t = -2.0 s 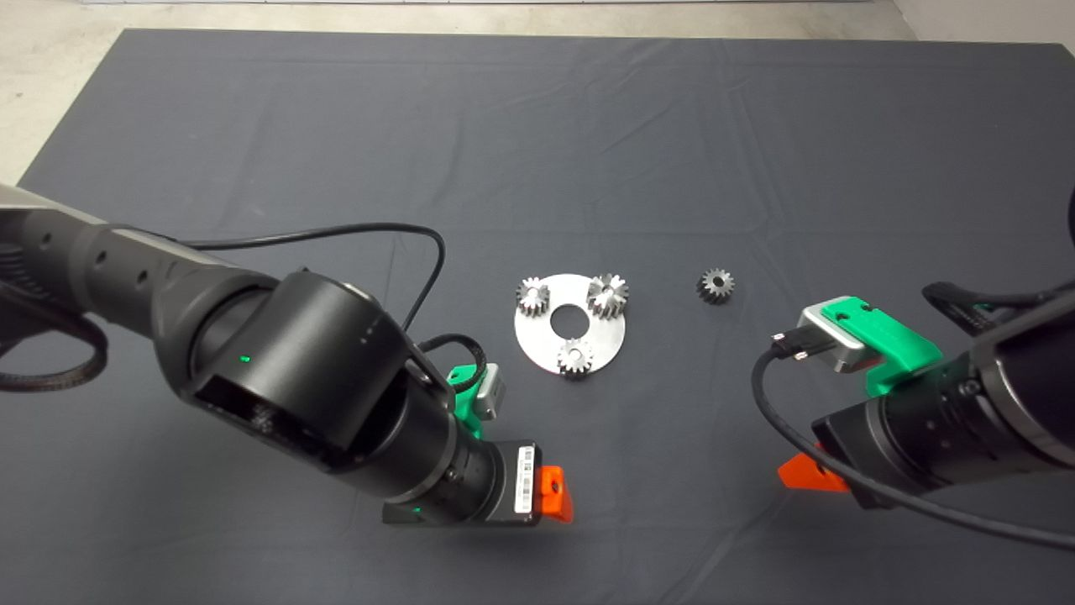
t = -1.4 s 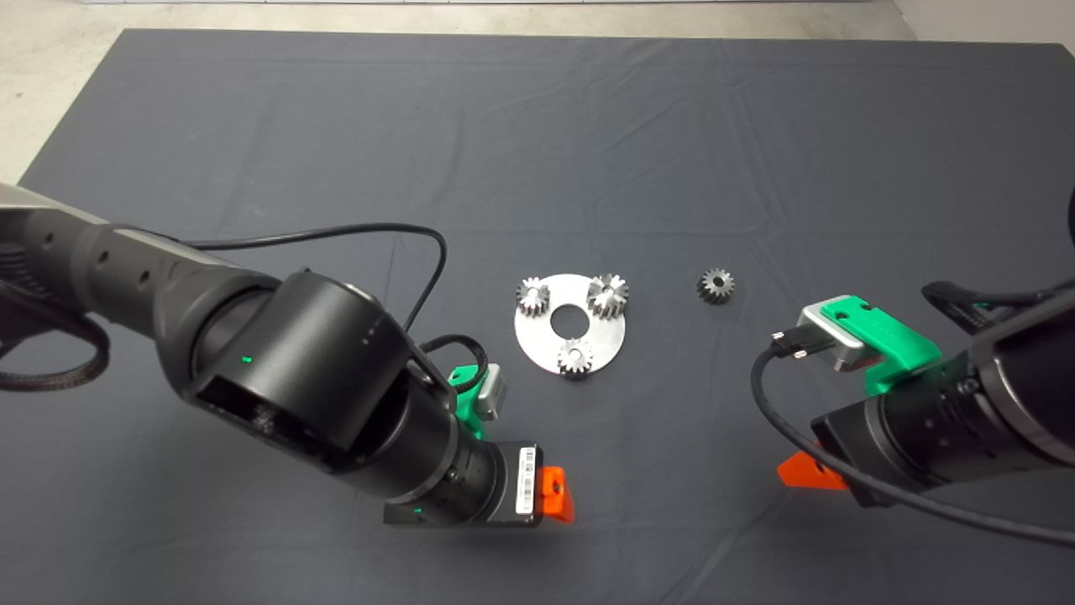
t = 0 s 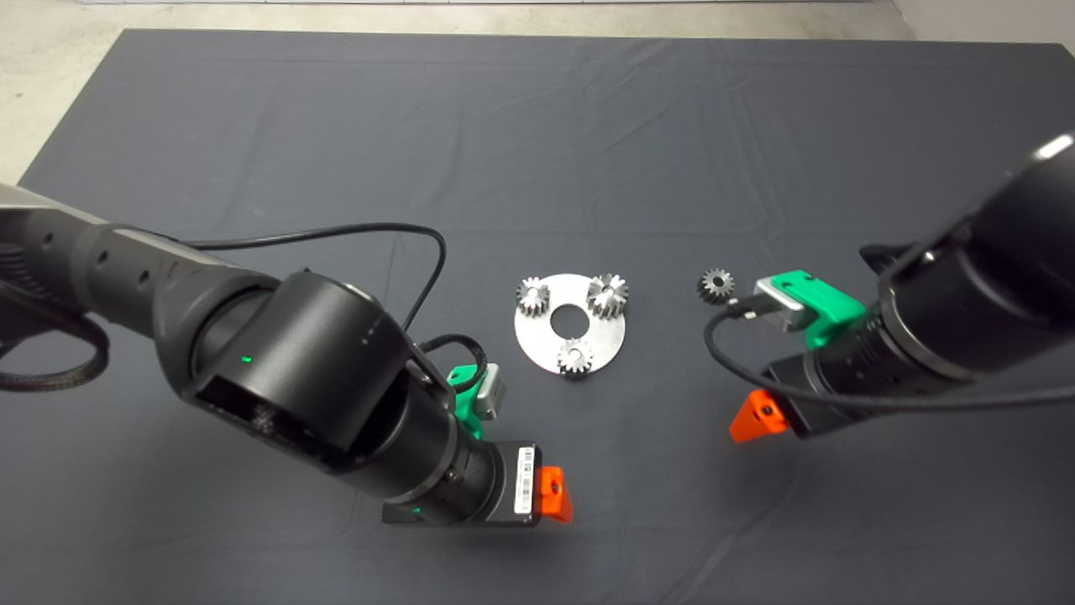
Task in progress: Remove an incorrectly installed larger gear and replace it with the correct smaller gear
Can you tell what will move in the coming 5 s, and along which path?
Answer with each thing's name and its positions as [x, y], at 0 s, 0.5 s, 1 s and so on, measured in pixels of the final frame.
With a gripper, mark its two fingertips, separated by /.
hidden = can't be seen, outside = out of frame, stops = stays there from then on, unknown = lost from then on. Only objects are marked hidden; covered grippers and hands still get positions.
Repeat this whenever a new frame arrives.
robot's right gripper: [750, 442]/[832, 417] [713, 329]/[785, 312] [655, 308]/[722, 289] [621, 333]/[684, 315] [610, 322]/[670, 303] [593, 290]/[651, 275] [593, 271]/[653, 256] [584, 253]/[646, 242] [575, 270]/[637, 259] [570, 287]/[633, 275] [604, 307]/[667, 295]

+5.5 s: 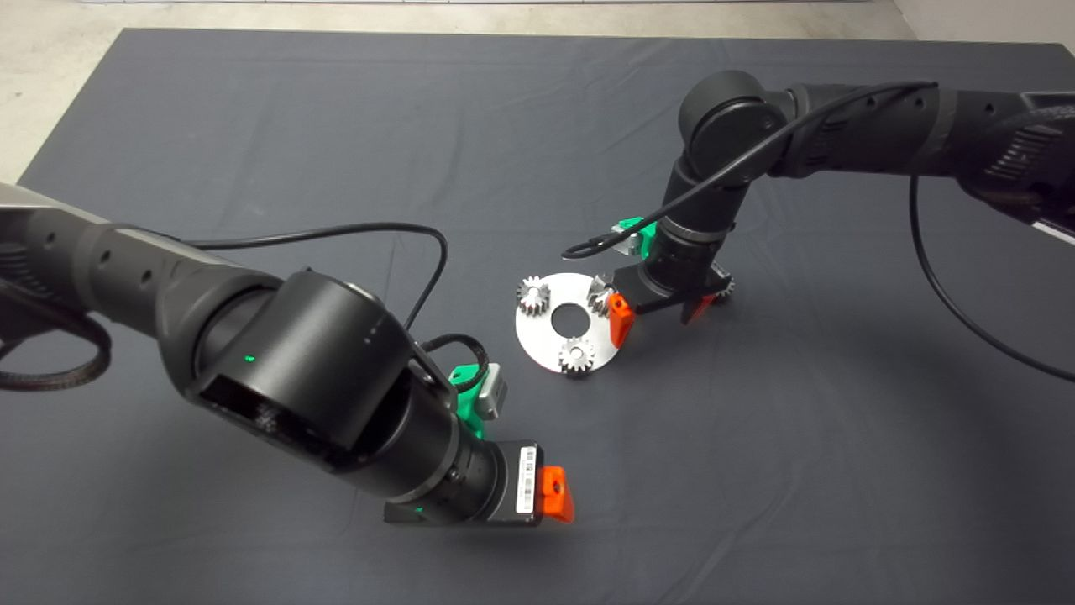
robot's right gripper: [621, 341]/[682, 323] [604, 326]/[666, 311] [591, 318]/[651, 301] [580, 327]/[639, 309] [590, 311]/[649, 296] [588, 305]/[647, 290] [578, 308]/[632, 293] [582, 307]/[628, 294] stops

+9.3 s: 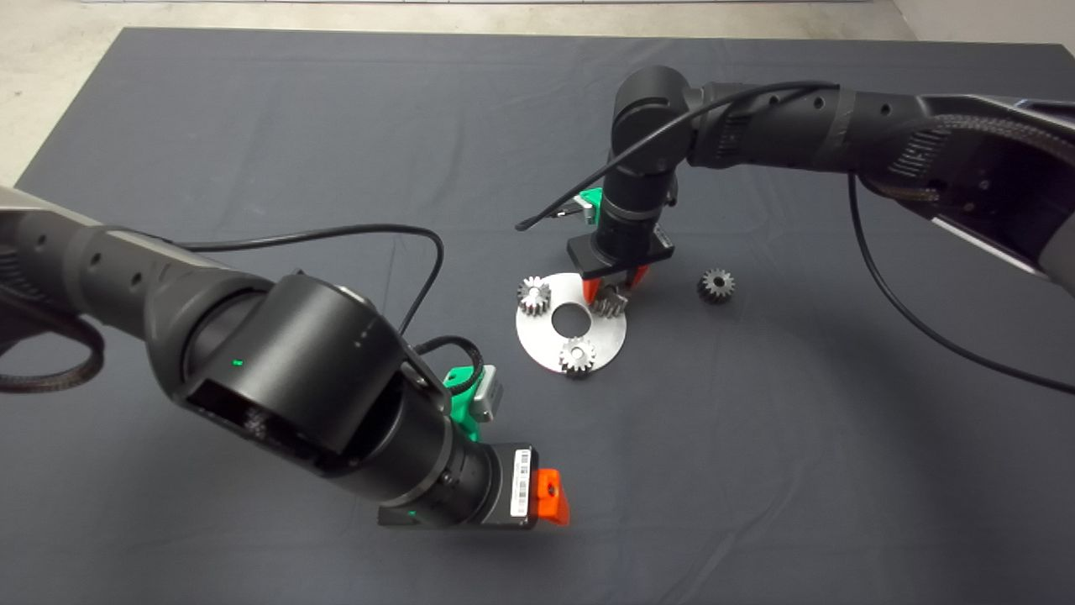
large metal gear: [610, 296] [610, 294] [611, 280] [623, 216] [648, 263] [683, 290] [689, 325] [693, 359] stops
robot's right gripper: [593, 298]/[625, 289] [594, 298]/[625, 290] [594, 282]/[626, 274] [600, 210]/[635, 202] [635, 266]/[669, 255] [672, 291]/[704, 283] [669, 324]/[701, 315] [669, 356]/[701, 347] [681, 364]/[713, 355] stops

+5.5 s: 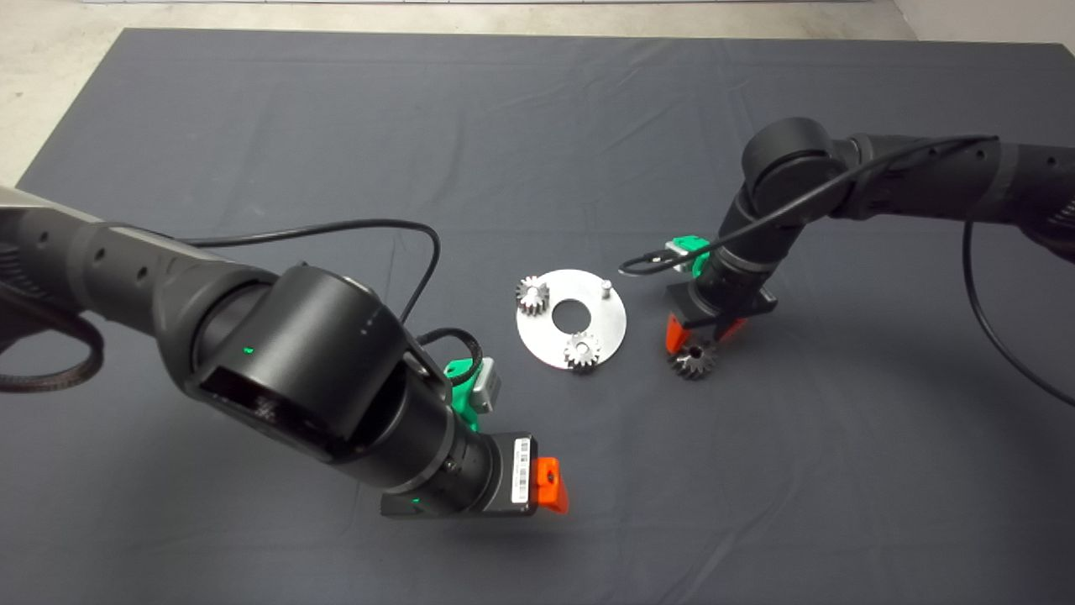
robot's right gripper: [678, 349]/[717, 341] [689, 324]/[728, 317] [675, 273]/[715, 267] [673, 261]/[714, 255] [686, 290]/[726, 284] [697, 285]/[737, 278] [702, 278]/[741, 271] [701, 280]/[740, 274] [701, 285]/[740, 279] stops

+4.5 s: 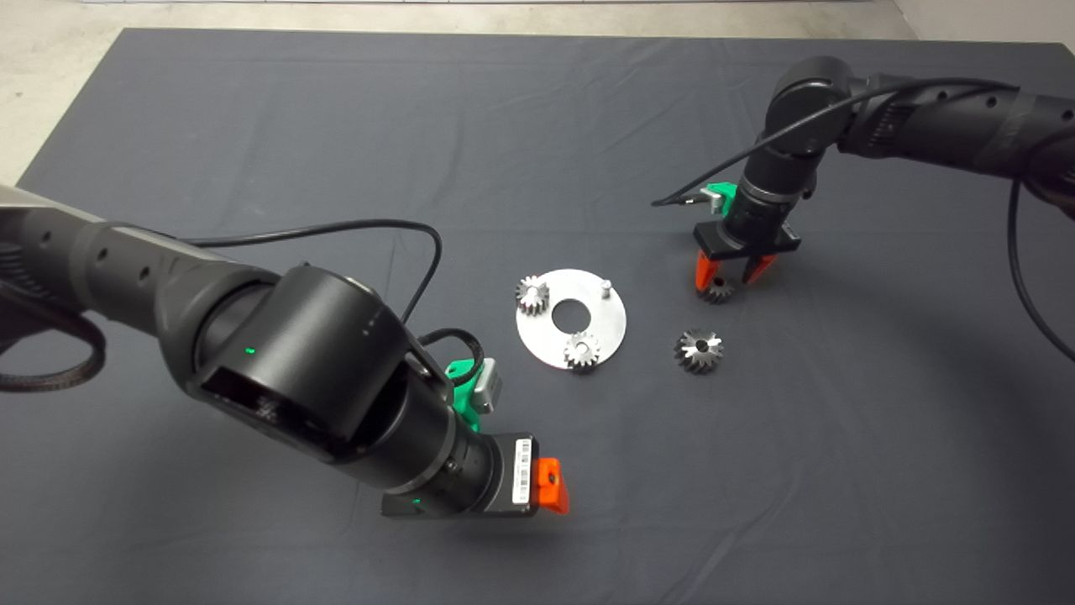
small metal gear: [717, 286] [717, 286] [717, 286] [717, 286] [717, 286] [713, 286] [710, 280] [707, 243] [696, 255] [674, 274] [640, 291]
robot's right gripper: [706, 285]/[744, 281] [704, 289]/[742, 284] [703, 289]/[738, 285] [705, 289]/[735, 285] [705, 289]/[732, 285] [701, 289]/[728, 286] [698, 286]/[724, 283] [695, 248]/[723, 243] [682, 260]/[711, 254] [664, 274]/[693, 266] [623, 291]/[652, 282]

